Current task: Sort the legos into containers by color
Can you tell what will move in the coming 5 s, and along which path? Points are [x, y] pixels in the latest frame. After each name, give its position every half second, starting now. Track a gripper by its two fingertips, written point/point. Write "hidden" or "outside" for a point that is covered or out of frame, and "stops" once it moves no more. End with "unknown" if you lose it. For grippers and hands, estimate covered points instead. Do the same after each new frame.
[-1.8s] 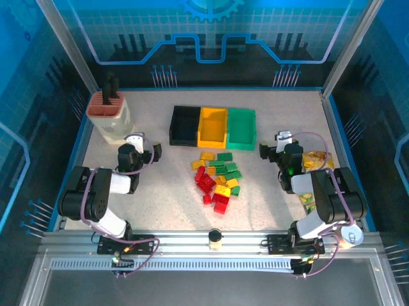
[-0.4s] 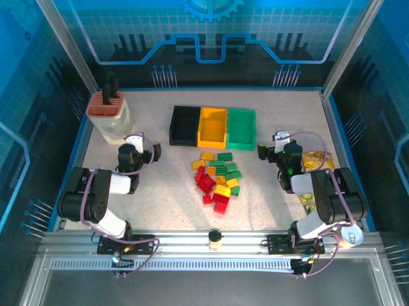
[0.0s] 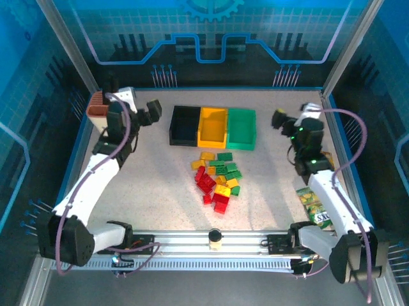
black bin: [185, 126] [185, 126] [185, 126] [185, 126] [184, 129] [183, 137] [182, 145] [182, 137] stops
yellow bin: [213, 128] [213, 128] [213, 128] [213, 128] [213, 129] [212, 136] [211, 145] [211, 137] stops
green bin: [241, 129] [241, 129] [241, 129] [241, 129] [241, 130] [241, 136] [242, 145] [241, 138] stops
yellow lego brick: [197, 164] [197, 164] [197, 164] [197, 164] [197, 164] [197, 167] [197, 175] stops
yellow lego brick: [207, 156] [207, 156] [207, 156] [207, 156] [207, 156] [207, 159] [208, 168] stops
small yellow lego brick: [212, 170] [212, 170] [212, 170] [212, 170] [212, 170] [211, 173] [211, 181] stops
small yellow lego brick: [232, 183] [232, 183] [232, 183] [232, 183] [232, 183] [233, 185] [237, 190] stops
red lego brick: [199, 173] [199, 173] [199, 173] [199, 173] [199, 173] [198, 176] [194, 185] stops
red lego brick: [208, 180] [208, 180] [208, 180] [208, 180] [208, 180] [208, 182] [207, 189] stops
red lego brick: [204, 187] [204, 187] [204, 187] [204, 187] [204, 187] [203, 189] [200, 194] stops
green lego brick: [224, 157] [224, 157] [224, 157] [224, 157] [224, 157] [224, 160] [224, 170] stops
green lego brick: [217, 163] [217, 163] [217, 163] [217, 163] [217, 163] [216, 166] [216, 174] stops
green lego brick: [221, 170] [221, 170] [221, 170] [221, 170] [221, 170] [221, 173] [221, 180] stops
small green lego brick: [231, 167] [231, 167] [231, 167] [231, 167] [231, 167] [232, 169] [235, 175] [235, 175] [235, 175] [235, 175] hidden
green lego brick: [233, 175] [233, 175] [233, 175] [233, 175] [233, 175] [234, 177] [238, 182] stops
small green lego brick: [235, 191] [235, 191] [235, 191] [235, 191] [235, 191] [236, 192] [240, 198] stops
robot's left gripper: [132, 108]/[155, 103] [159, 122]/[179, 115] [162, 127]/[176, 124] [166, 128]/[177, 125] [172, 128]/[175, 127] [170, 138]/[172, 138] [169, 148]/[171, 148] [169, 138]/[172, 138] [166, 143]/[179, 141] [156, 128]/[178, 123] [164, 170]/[184, 160]
robot's right gripper: [280, 112]/[303, 118] [268, 115]/[287, 127] [246, 118]/[262, 122] [250, 131]/[261, 133] [252, 133]/[256, 134] [252, 141]/[255, 141] [255, 155]/[257, 155] [253, 144]/[255, 144] [252, 144]/[259, 145] [249, 126]/[269, 128] [238, 146]/[259, 147]

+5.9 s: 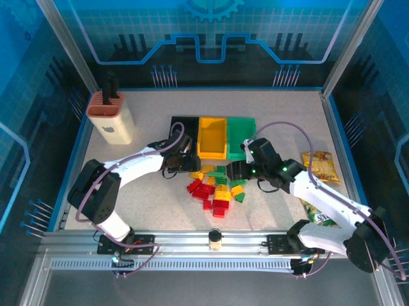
yellow lego brick: [197, 175] hidden hidden hidden hidden hidden hidden [212, 135] hidden hidden hidden
robot's left gripper: [181, 168]/[196, 167] [188, 173]/[203, 176] [189, 175]/[203, 178] [191, 174]/[202, 178] [190, 173]/[201, 177] [192, 159]/[204, 163] [202, 135]/[213, 137] [201, 129]/[220, 133] [181, 140]/[201, 142] [159, 173]/[177, 173] [154, 178]/[172, 177]
robot's right gripper: [229, 169]/[244, 167] [234, 178]/[249, 176] [237, 182]/[251, 181] [238, 184]/[253, 183] [238, 183]/[253, 182] [239, 183]/[253, 182] [241, 184]/[255, 183] [242, 185]/[257, 184] [222, 177]/[237, 170] [202, 170]/[212, 158] [203, 173]/[211, 162]

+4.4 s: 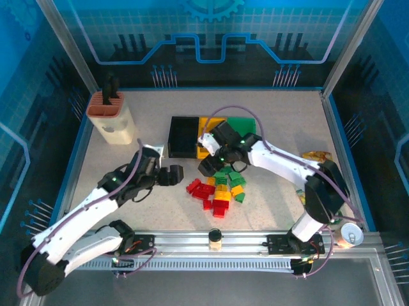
yellow lego brick: hidden hidden hidden hidden hidden [203, 145] [213, 142] [212, 146] stops
red lego brick: [194, 185] [194, 185] [194, 185] [194, 185] [194, 185] [194, 185] [194, 185] [194, 185] hidden [194, 186] [186, 162]
robot's left gripper: [162, 171]/[180, 171] [154, 178]/[172, 177] [153, 179]/[170, 179] [152, 179]/[170, 179] [152, 180]/[169, 180] [154, 181]/[171, 181] [161, 186]/[178, 187] [170, 187]/[186, 188] [184, 183]/[197, 186] [189, 183]/[198, 186] [190, 173]/[195, 174]
robot's right gripper: [203, 170]/[214, 158] [202, 172]/[210, 161] [205, 173]/[213, 161] [204, 175]/[210, 166] [202, 173]/[204, 168] [211, 134]/[215, 130] [209, 138]/[220, 133] [208, 136]/[221, 128] [222, 159]/[235, 151] [228, 168]/[241, 162] [232, 169]/[244, 163]

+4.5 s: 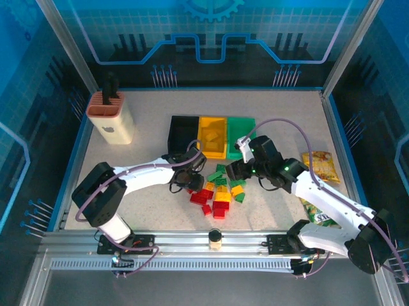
red lego brick: [194, 186] [186, 162] [178, 137] [181, 136] [187, 140] stops
red lego brick: [199, 200] [199, 200] [199, 200] [199, 200] [199, 200] [199, 200] [199, 200] [198, 198] [191, 181] [179, 136] [178, 140]
robot's left gripper: [189, 183]/[198, 186] [190, 174]/[195, 175] [172, 128]/[177, 128] [173, 127]/[182, 127] [163, 119]/[182, 119] [149, 160]/[167, 161] [142, 172]/[159, 172] stops
robot's right gripper: [228, 168]/[241, 161] [232, 169]/[244, 163] [237, 178]/[249, 173] [240, 184]/[252, 180] [231, 193]/[243, 185] [198, 199]/[206, 184] [191, 204]/[196, 188] [195, 202]/[198, 192] [185, 190]/[187, 184] [170, 130]/[174, 125] [169, 134]/[181, 125]

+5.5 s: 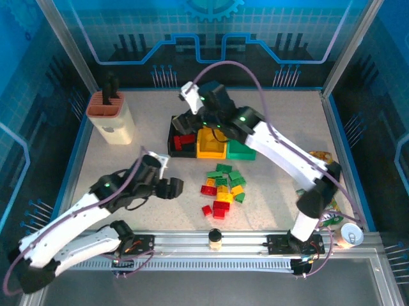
small red lego brick: [207, 210] hidden hidden hidden hidden hidden [188, 138] [186, 137] hidden hidden hidden
red lego brick: [221, 205] [221, 205] [221, 205] [220, 205] [219, 205] [219, 205] [219, 205] [219, 205] [212, 204] [200, 204] [188, 203]
robot's left gripper: [163, 180]/[180, 185] [193, 197]/[208, 208] [201, 201]/[212, 211] [203, 203]/[209, 209] [184, 165]/[190, 167] [178, 127]/[184, 127] [175, 127]/[191, 127] [168, 128]/[184, 127] [159, 147]/[174, 146] [155, 151]/[170, 150] [149, 162]/[164, 160]
robot's right gripper: [177, 120]/[193, 107] [215, 147]/[231, 137] [232, 166]/[248, 159] [238, 169]/[254, 162] [237, 172]/[253, 166] [232, 184]/[246, 178] [232, 187]/[247, 180] [223, 202]/[237, 190] [218, 218]/[228, 208] [214, 213]/[219, 209] [190, 168]/[196, 164]

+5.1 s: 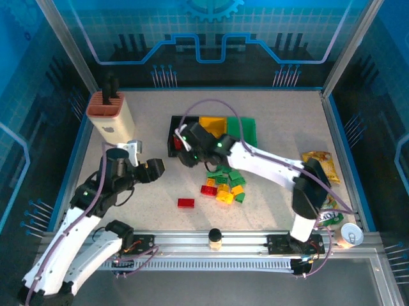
red lego brick: [186, 203] [186, 203] [186, 203] [186, 203] [186, 203] [188, 199] [187, 186] [180, 136] [185, 120] [187, 125] [187, 133]
robot's left gripper: [147, 165]/[162, 163] [145, 176]/[160, 174] [152, 180]/[167, 178] [168, 188]/[186, 191] [178, 197]/[196, 199] [181, 201]/[195, 203] [182, 183]/[196, 183] [171, 131]/[185, 128] [177, 115]/[190, 112] [175, 113]/[190, 109] [166, 116]/[182, 111]
robot's right gripper: [184, 157]/[189, 153] [176, 140]/[180, 137] [176, 141]/[190, 132] [187, 134]/[202, 124] [208, 155]/[224, 147] [216, 163]/[233, 157] [223, 166]/[240, 160] [236, 179]/[252, 175] [239, 181]/[255, 177] [238, 182]/[255, 178] [221, 185]/[236, 174]

